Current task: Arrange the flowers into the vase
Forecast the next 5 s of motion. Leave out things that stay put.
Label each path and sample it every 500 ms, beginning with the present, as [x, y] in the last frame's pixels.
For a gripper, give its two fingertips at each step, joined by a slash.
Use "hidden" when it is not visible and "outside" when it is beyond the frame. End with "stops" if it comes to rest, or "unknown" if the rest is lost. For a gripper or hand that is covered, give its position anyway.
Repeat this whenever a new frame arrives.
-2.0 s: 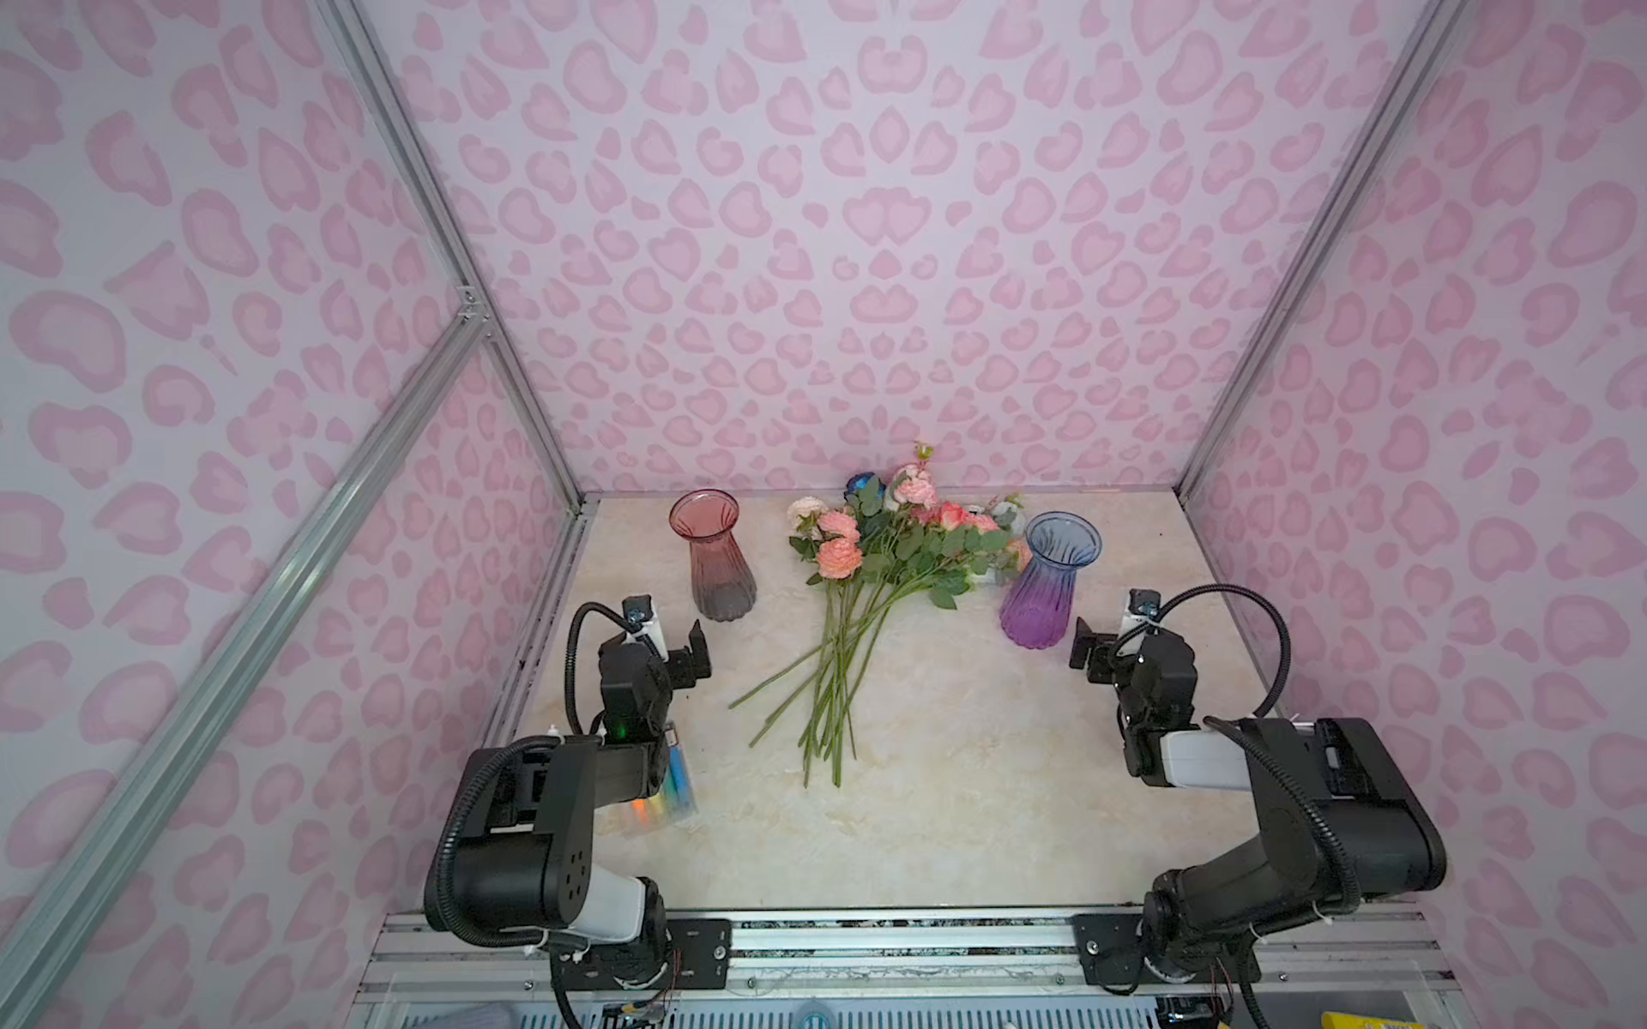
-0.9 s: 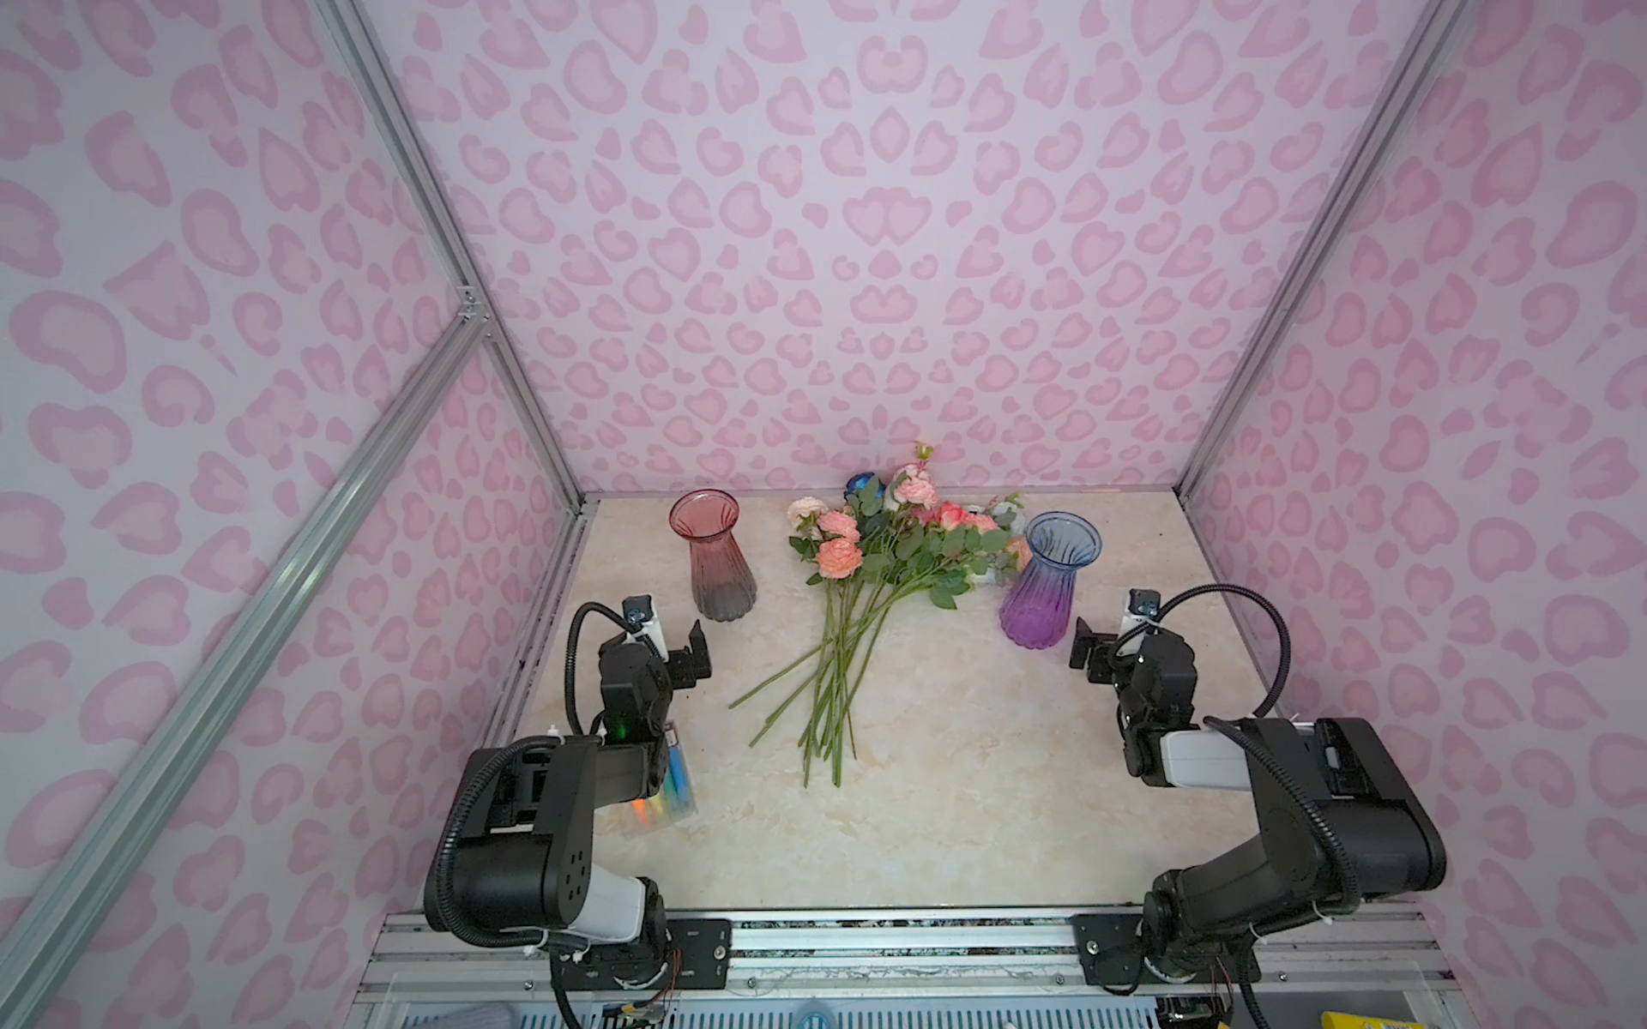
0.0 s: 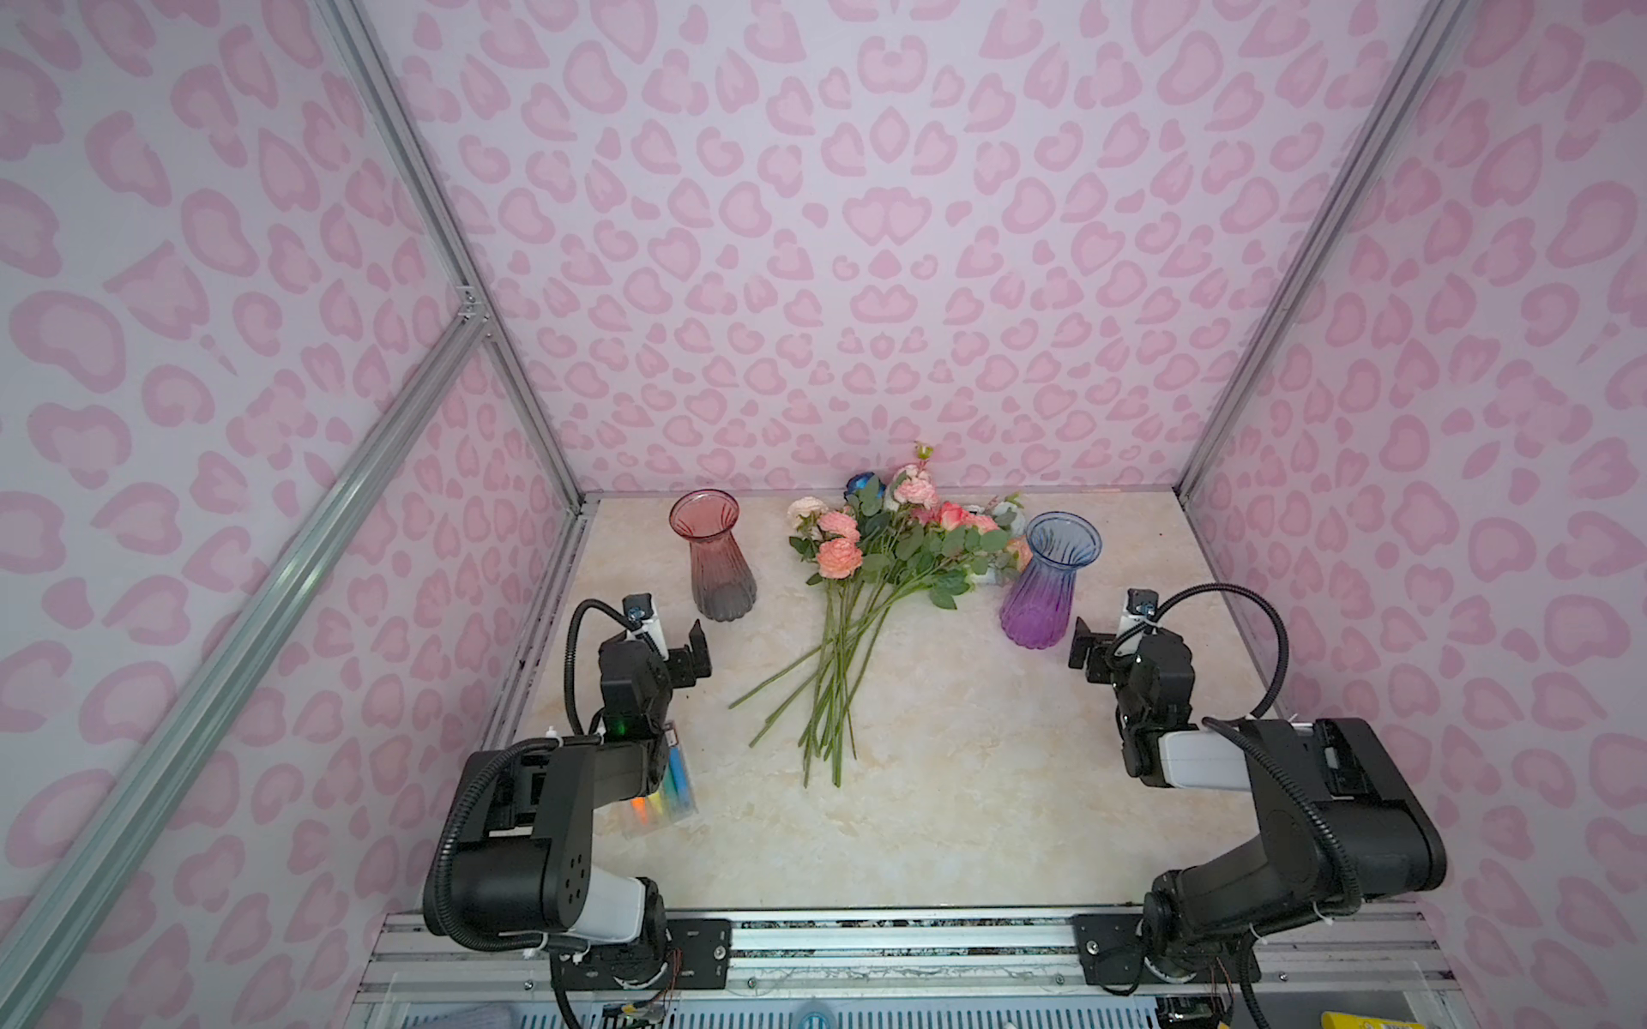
blue and purple glass vase: [1050, 579] [1040, 574] [1053, 584] [1053, 584] [1053, 584] [1053, 584] [1053, 584] [1045, 576] [1045, 581] [1034, 606] [1018, 641]
robot's left gripper: [636, 630]/[698, 625] [632, 567]/[700, 566] [639, 566]/[703, 554] [619, 595]/[670, 557] [693, 621]/[728, 591] [744, 651]/[781, 626] [752, 660]/[790, 636] [752, 659]/[789, 636] [751, 660]/[789, 636] [755, 657]/[792, 635] [787, 661]/[824, 646]
robot's right gripper: [1080, 621]/[1145, 625] [1082, 551]/[1158, 557] [1156, 530]/[1237, 554] [1188, 542]/[1238, 573] [1169, 510]/[1200, 528] [1101, 527]/[1133, 538] [1085, 543]/[1099, 547] [1079, 543]/[1084, 545] [1078, 551]/[1082, 553] [1070, 578]/[1074, 580] [1047, 627]/[1051, 629]

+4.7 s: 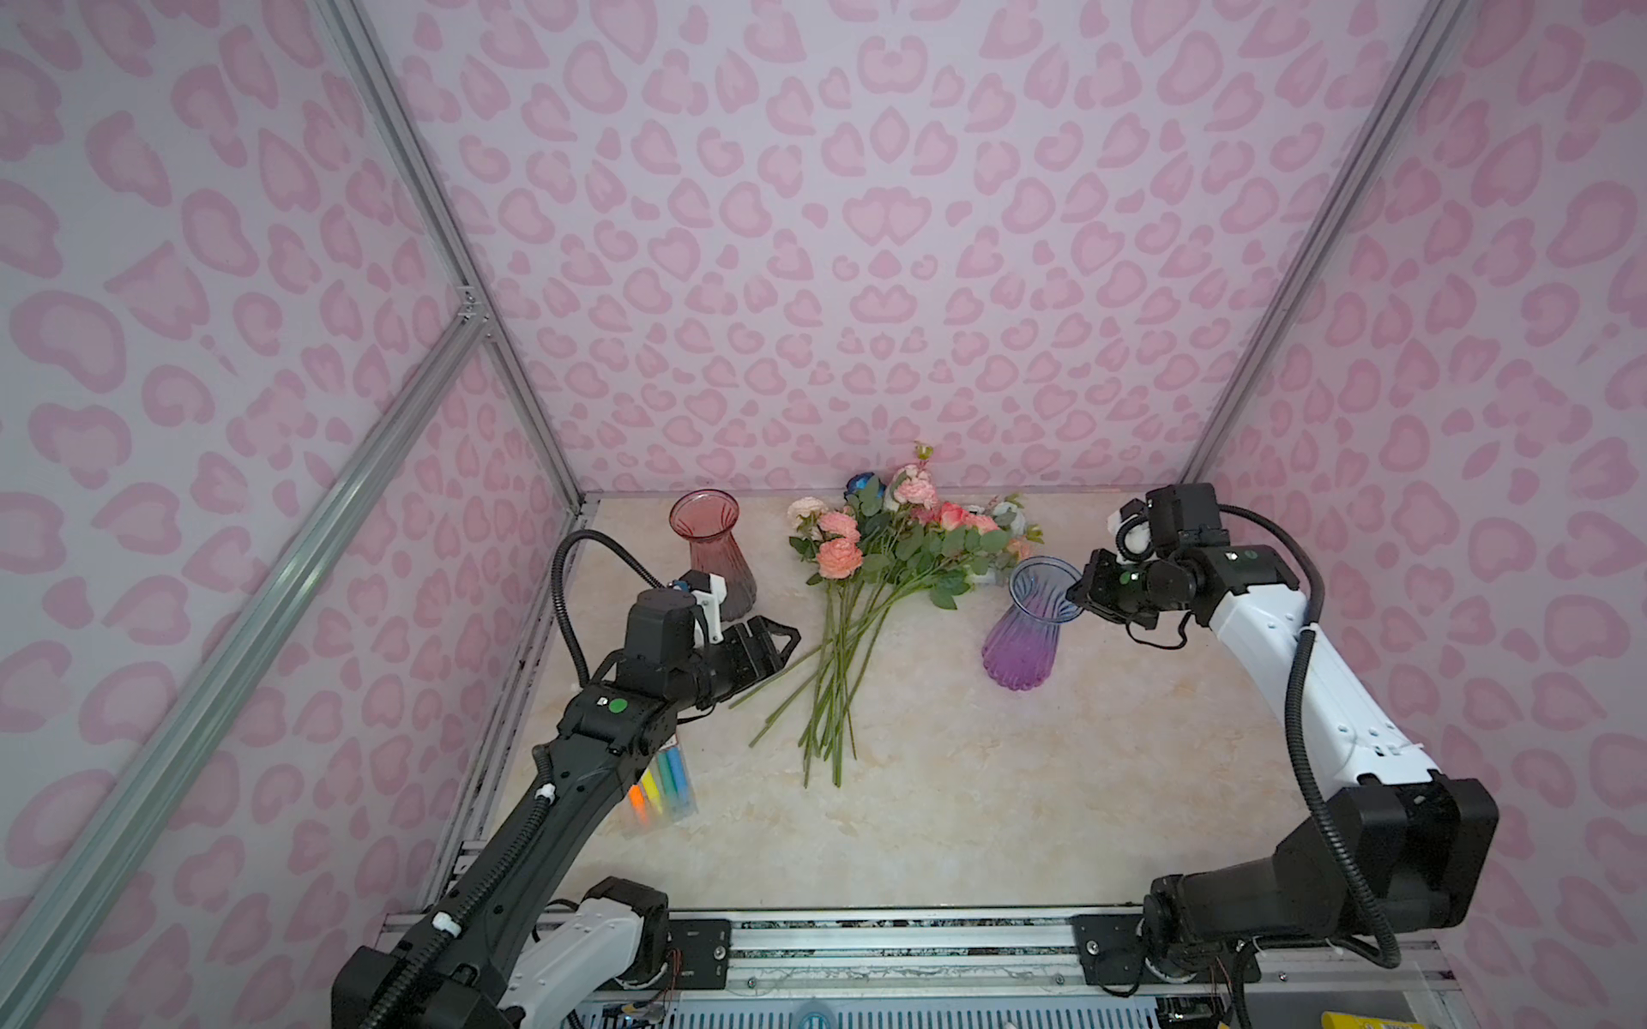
blue and purple glass vase: [1032, 623] [1011, 651] [1001, 664] stops
coral pink rose spray: [831, 612] [831, 612] [831, 612] [831, 612] [831, 612] [831, 612] [830, 612] [824, 603] [844, 576] [865, 548] [907, 545]
robot's left gripper: [762, 657]/[799, 636] [798, 663]/[836, 650] [804, 659]/[845, 649] [797, 643]/[841, 635] [811, 620]/[835, 619] [817, 620]/[829, 622] [823, 621]/[833, 622] [821, 618]/[823, 618] [822, 588]/[824, 588] [841, 556]/[844, 556] [920, 572]/[923, 573]
robot's right gripper: [1068, 593]/[1071, 595] [1038, 634]/[1042, 635] [1027, 629]/[1039, 633] [1051, 614]/[1075, 619] [1096, 598]/[1121, 602] [1090, 610]/[1117, 616] [1092, 612]/[1118, 618] [1090, 614]/[1117, 619] [1088, 608]/[1114, 614] [1048, 579]/[1074, 580] [926, 566]/[949, 566]

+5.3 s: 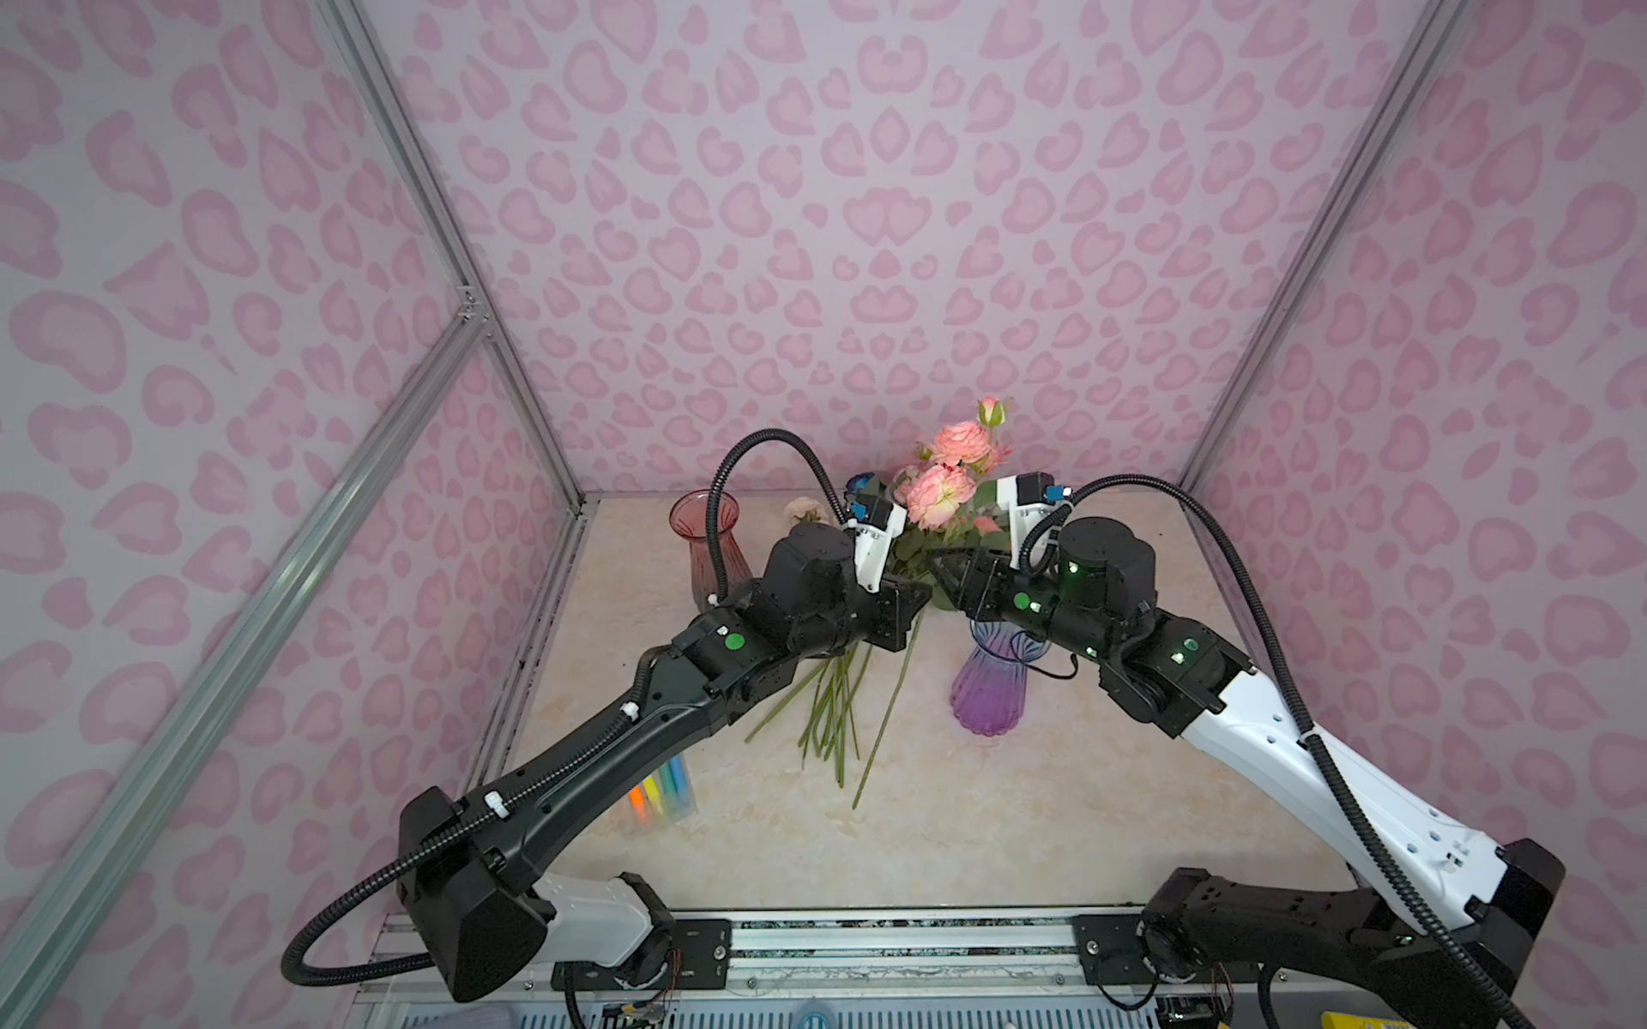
coral pink rose spray: [929, 553] [924, 548] [937, 530] [1112, 376] [1096, 471] [1063, 543] stops
robot's left gripper: [928, 590]/[930, 591] [925, 589]/[927, 590] [907, 584]/[938, 594] [821, 604]/[867, 614] [821, 609]/[867, 618] [828, 618]/[874, 626] [830, 622]/[872, 627] [825, 612]/[842, 611] [824, 605]/[841, 603] [825, 618]/[829, 618] [823, 573]/[828, 573]
robot's right gripper: [926, 555]/[943, 557] [921, 555]/[932, 557] [930, 542]/[931, 542] [1076, 411]/[1078, 412] [1087, 493]/[1089, 494] [1045, 551]/[1060, 554] [1064, 556]/[1083, 560] [1088, 596]/[1105, 599] [1082, 616]/[1103, 619] [1082, 604]/[1103, 607] [1083, 604]/[1106, 605]

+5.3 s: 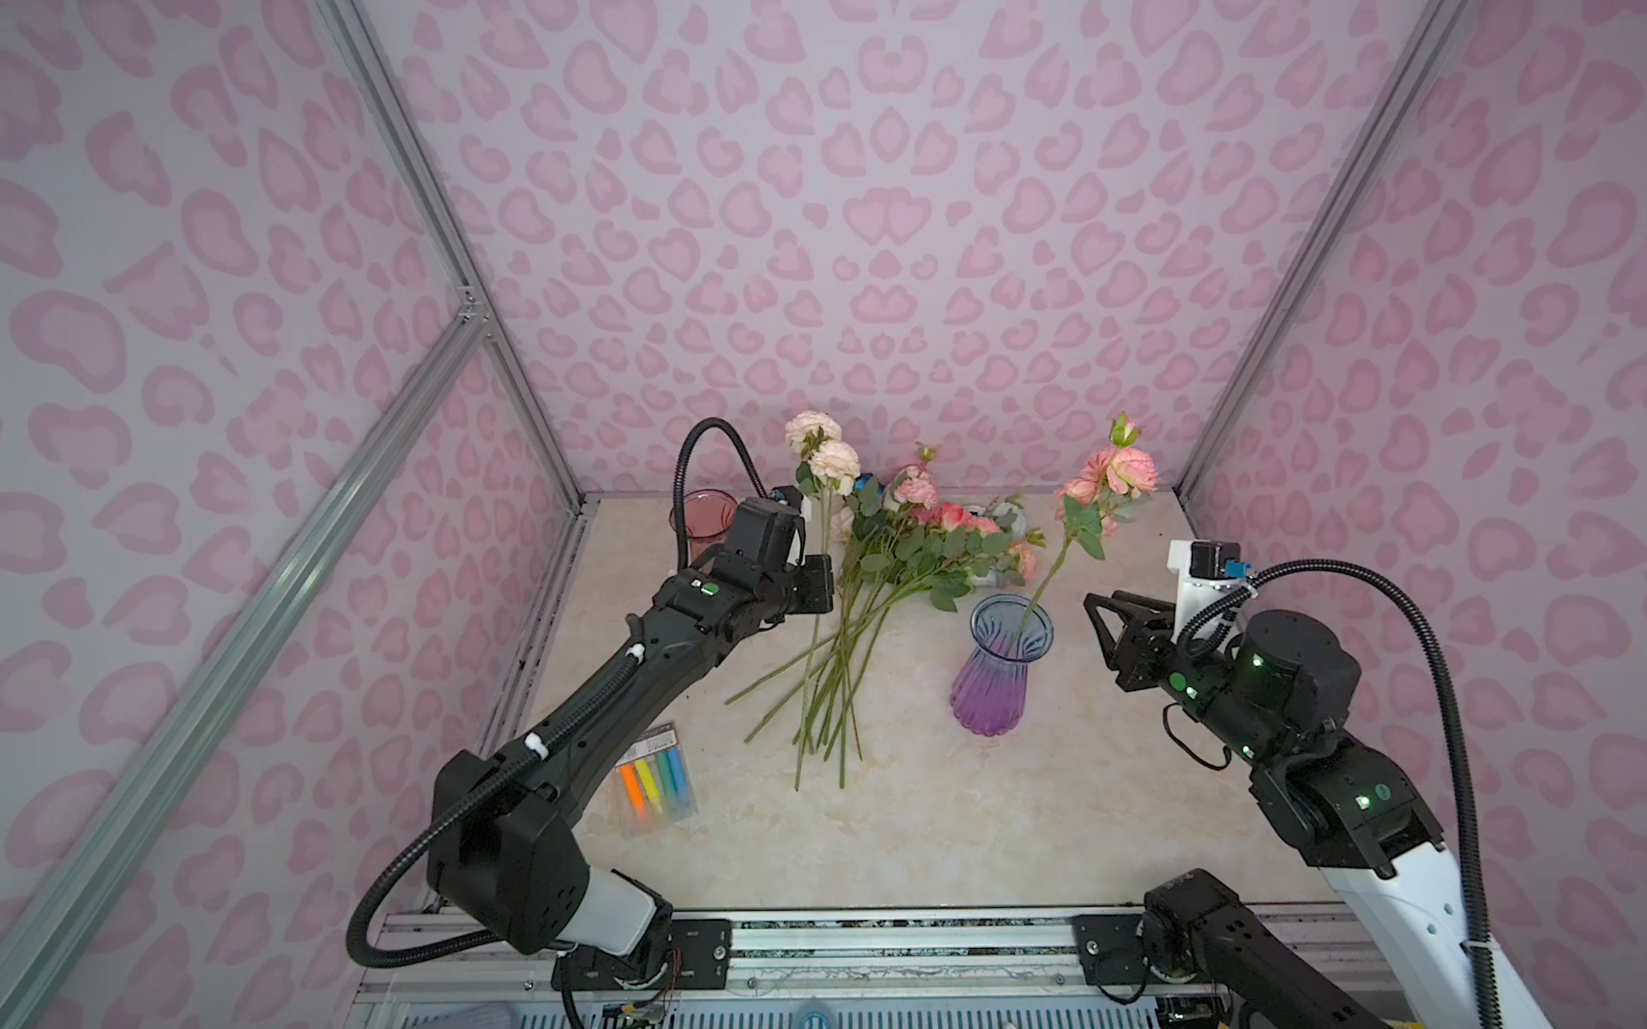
cream rose spray: [818, 558] [894, 539] [929, 527] [926, 522] [992, 378] [1014, 409] [998, 496] [983, 520] [944, 526] stops
robot's left gripper: [826, 578]/[830, 578] [903, 593]/[908, 595] [924, 593]/[929, 596] [904, 594]/[932, 608] [799, 621]/[849, 636] [777, 632]/[830, 642] [784, 637]/[835, 646] [792, 636]/[842, 646] [802, 635]/[851, 645] [824, 616]/[844, 616] [844, 593]/[858, 594]
robot's right gripper: [1087, 597]/[1111, 596] [966, 600]/[990, 589] [919, 567]/[933, 564] [904, 564]/[905, 564] [968, 433]/[969, 433] [1032, 423]/[1033, 423] [1004, 543]/[1005, 542] [991, 576]/[1004, 572] [1006, 583]/[1023, 579] [1068, 602]/[1079, 600] [1076, 631]/[1089, 629]

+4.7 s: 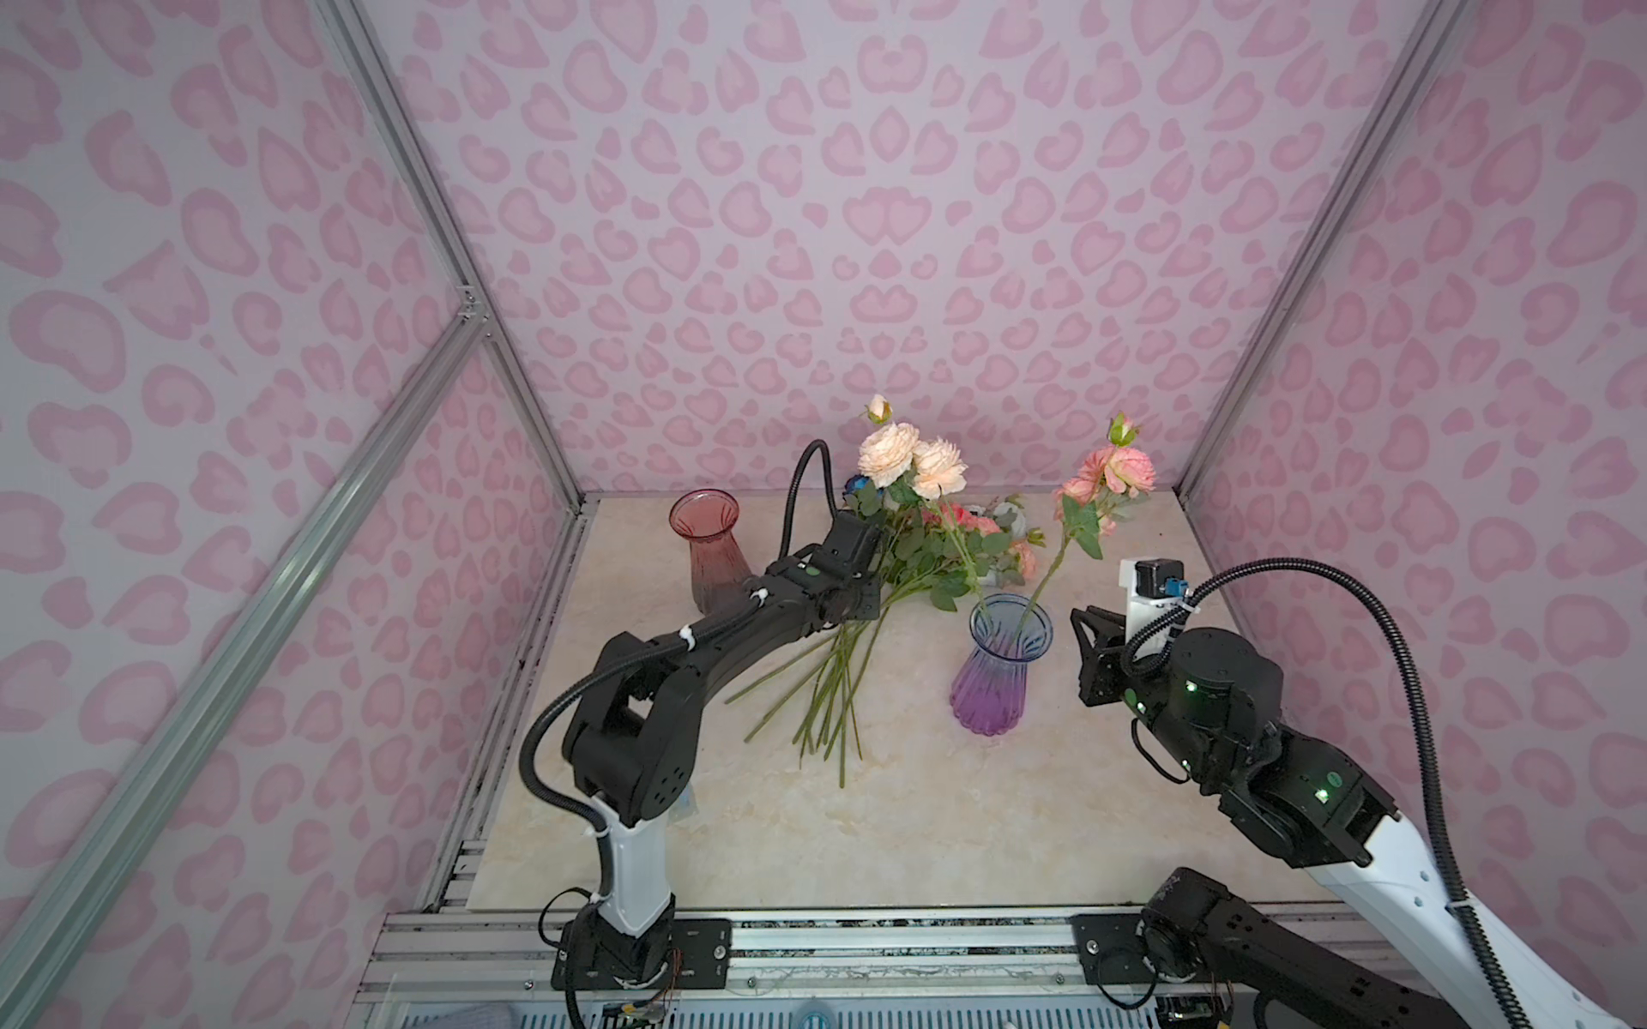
blue rose: [857, 592] [857, 592] [852, 594] [842, 597] [823, 610] [821, 612] [817, 606] [807, 575] [770, 531] [787, 486] [951, 405]
robot's left gripper: [845, 594]/[861, 595] [841, 600]/[853, 602] [843, 601]/[846, 601] [840, 605]/[848, 606] [838, 590]/[851, 592] [810, 586]/[828, 586] [820, 593]/[823, 593] [817, 554]/[820, 554] [778, 527]/[781, 526] [800, 544]/[803, 545] [928, 462]/[932, 464]
robot's right gripper: [1074, 613]/[1086, 611] [1080, 632]/[1093, 631] [1078, 633]/[1092, 632] [1075, 633]/[1089, 632] [1072, 634]/[1088, 633] [1066, 631]/[1082, 630] [1068, 629]/[1085, 627] [1070, 623]/[1086, 622] [1077, 608]/[1094, 607] [1072, 621]/[1096, 619] [1105, 616]/[1131, 621]

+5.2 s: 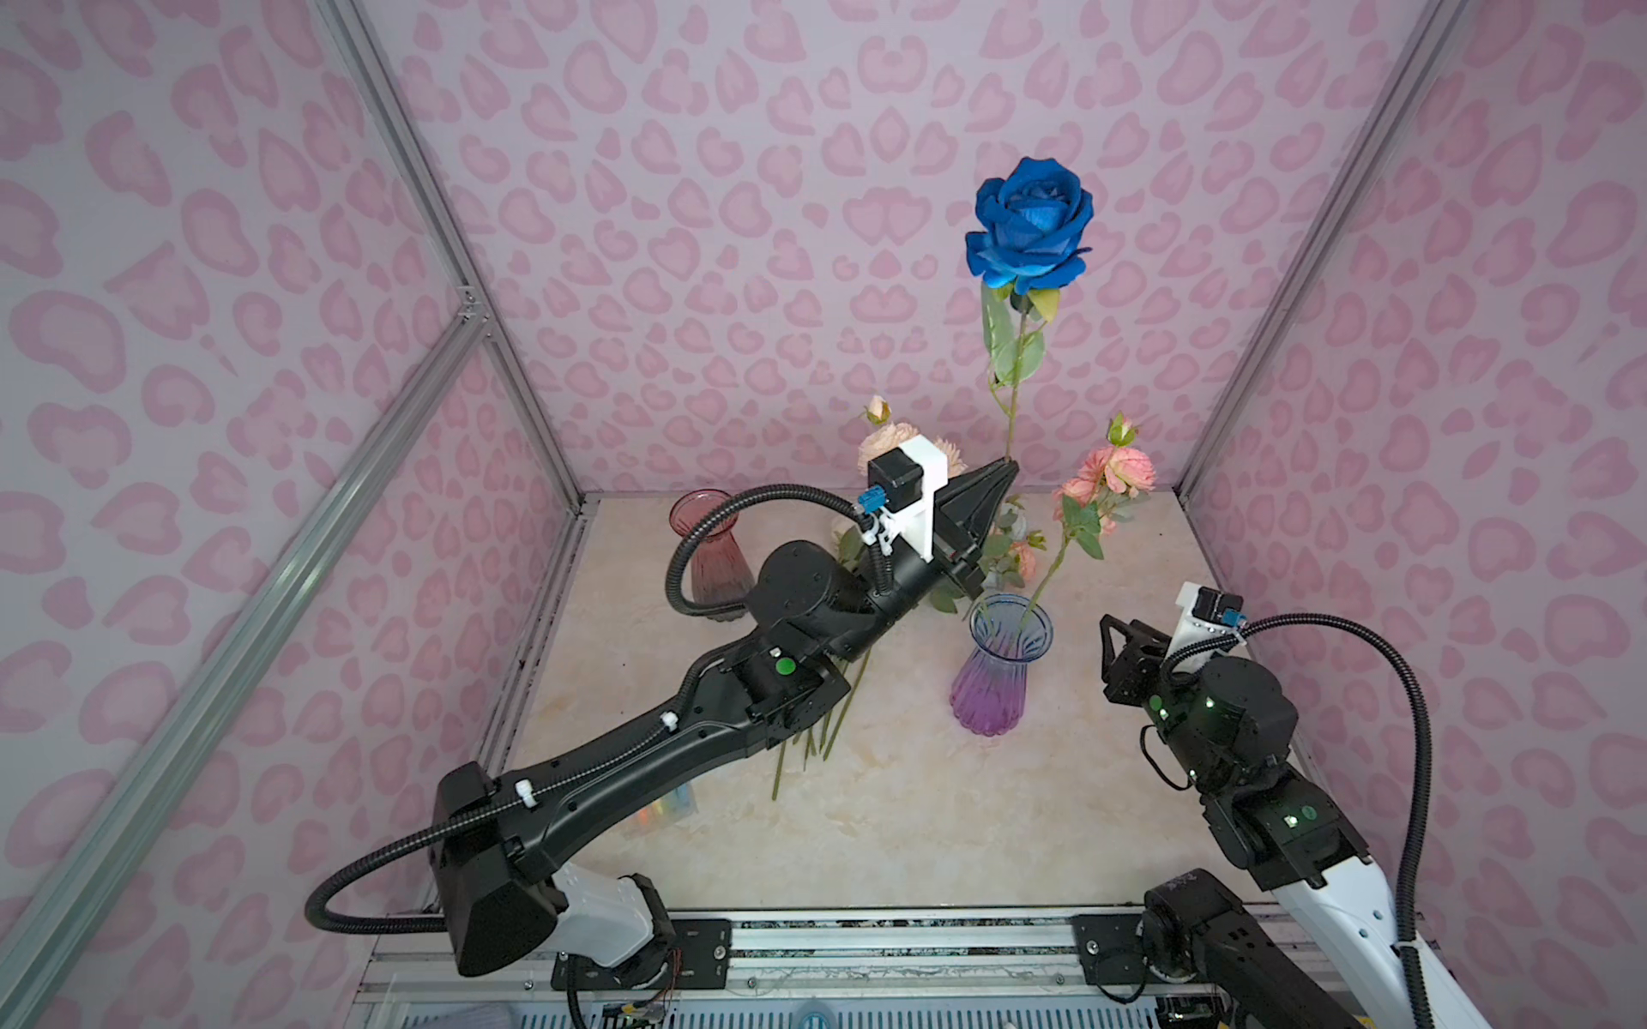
blue rose: [1017, 373] [1055, 409] [1019, 540] [1016, 555] [996, 575] [934, 630] stops
single pale blush rose: [813, 635] [813, 635] [813, 635] [813, 635] [813, 635] [813, 635] [813, 635] [813, 635] [813, 635] [814, 624] [818, 581]
robot's left gripper: [1010, 462]/[1013, 465] [1051, 492]/[1054, 495] [1026, 553]/[1041, 561] [972, 550]/[1041, 591] [898, 548]/[970, 593] [793, 566]/[864, 590] [734, 562]/[788, 563] [785, 597]/[815, 596] [801, 596]/[828, 598] [817, 613]/[821, 613] [815, 562]/[818, 563]
robot's right gripper: [1104, 619]/[1128, 624] [1115, 625]/[1140, 631] [1104, 632]/[1130, 637] [1101, 630]/[1131, 636] [1096, 619]/[1127, 626] [1086, 610]/[1119, 616] [1087, 601]/[1119, 607] [1074, 637]/[1102, 644] stops

